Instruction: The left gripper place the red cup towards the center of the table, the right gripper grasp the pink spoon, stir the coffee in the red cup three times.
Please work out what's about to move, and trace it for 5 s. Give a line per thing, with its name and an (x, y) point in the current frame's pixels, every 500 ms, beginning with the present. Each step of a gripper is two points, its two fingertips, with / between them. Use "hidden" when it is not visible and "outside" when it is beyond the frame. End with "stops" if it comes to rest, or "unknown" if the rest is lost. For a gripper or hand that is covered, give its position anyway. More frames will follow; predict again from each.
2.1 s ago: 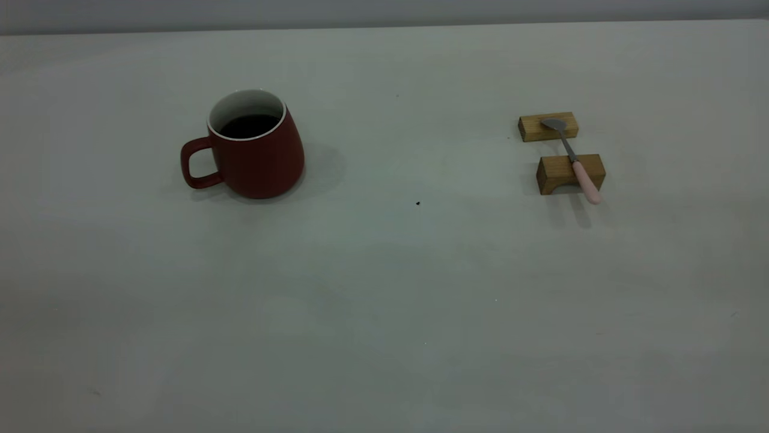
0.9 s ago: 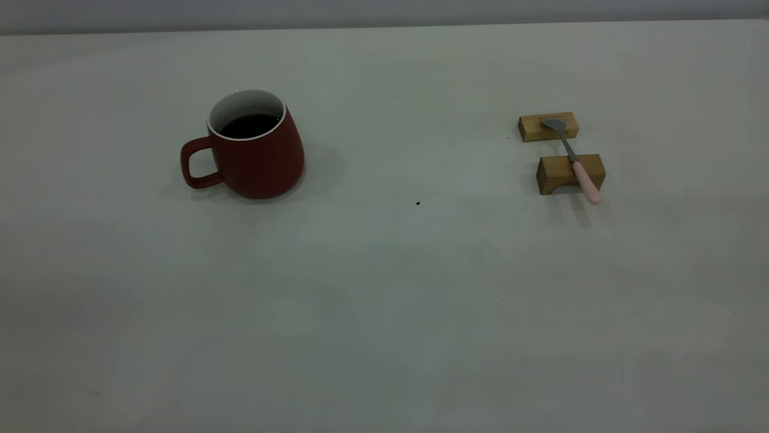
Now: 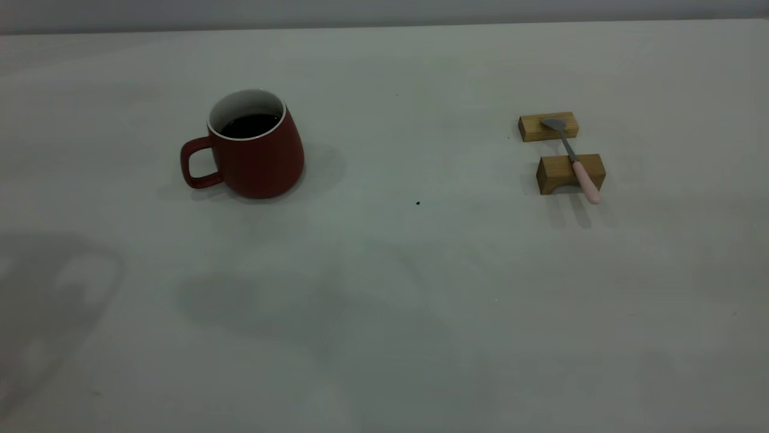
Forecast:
red cup: (250, 146) (250, 146) (250, 146) (296, 146) (342, 146) (370, 147) (386, 150) stops
robot's left gripper: outside (76, 82)/(102, 103) (154, 121)/(153, 142) (214, 134)/(204, 159) (287, 137)/(281, 165) (344, 142)/(341, 172) (180, 29)/(193, 57) outside outside outside outside

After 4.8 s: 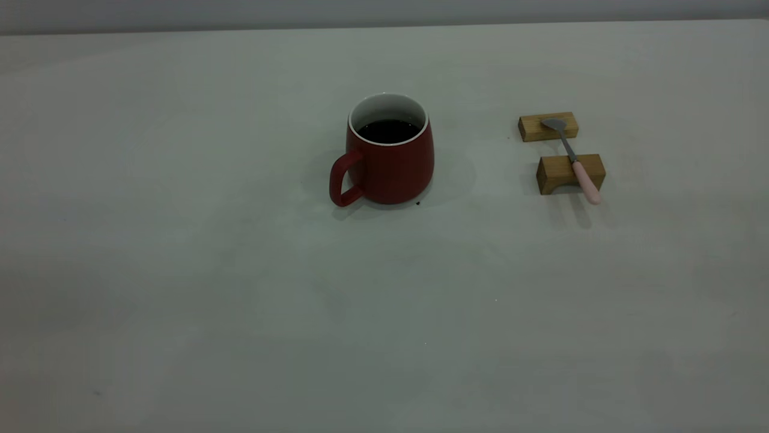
pink-handled spoon: (574, 161) (574, 161) (574, 161) (574, 161) (574, 161) (574, 161) (574, 161) (574, 155) (546, 110) (442, 41) (388, 45)
robot's right gripper: outside outside outside outside (696, 116)/(756, 127) (589, 159)/(637, 157) (570, 188)/(615, 185) (569, 204)/(601, 202) (545, 140)/(554, 144) (404, 28)/(409, 42) outside

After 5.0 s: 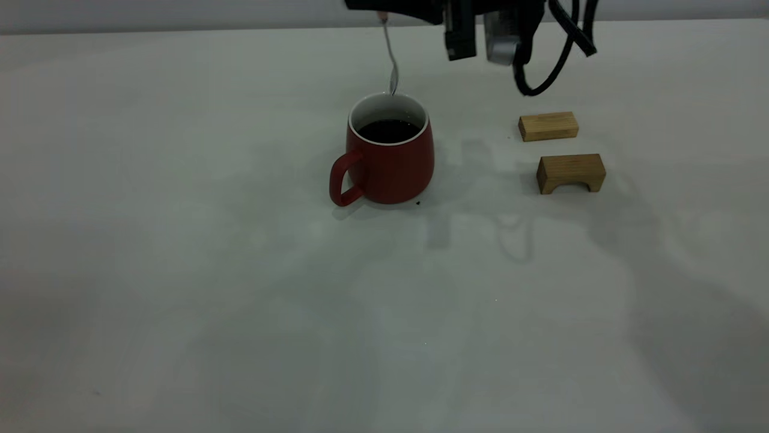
pink-handled spoon: (388, 45) (378, 61) (419, 64) (410, 100) (373, 98) (409, 109) (412, 103) (409, 97) (395, 91) (405, 105) (417, 120)
robot's right gripper: outside (342, 16)/(341, 26) (401, 26)/(401, 35) (389, 66)/(389, 74) (346, 59)/(346, 67) (394, 77)/(394, 85) (342, 58)/(341, 67) (384, 77)/(383, 85) (366, 53)/(364, 61) (392, 65)/(390, 77) (387, 37)/(392, 82)

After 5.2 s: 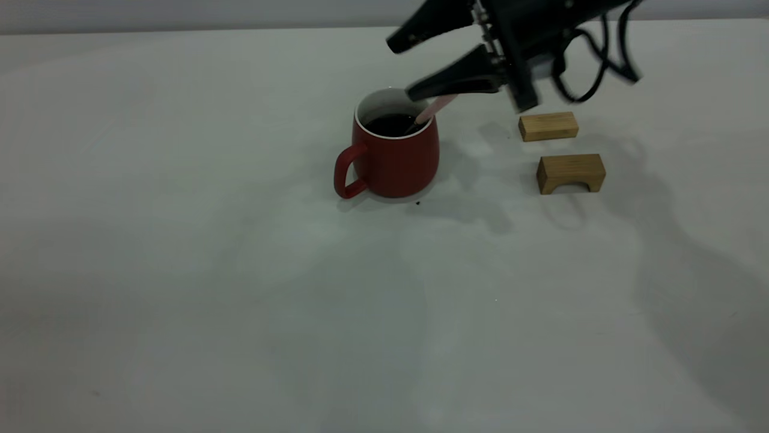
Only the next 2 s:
robot's right gripper: (392, 42)/(409, 90) (576, 33)/(613, 46) outside outside outside

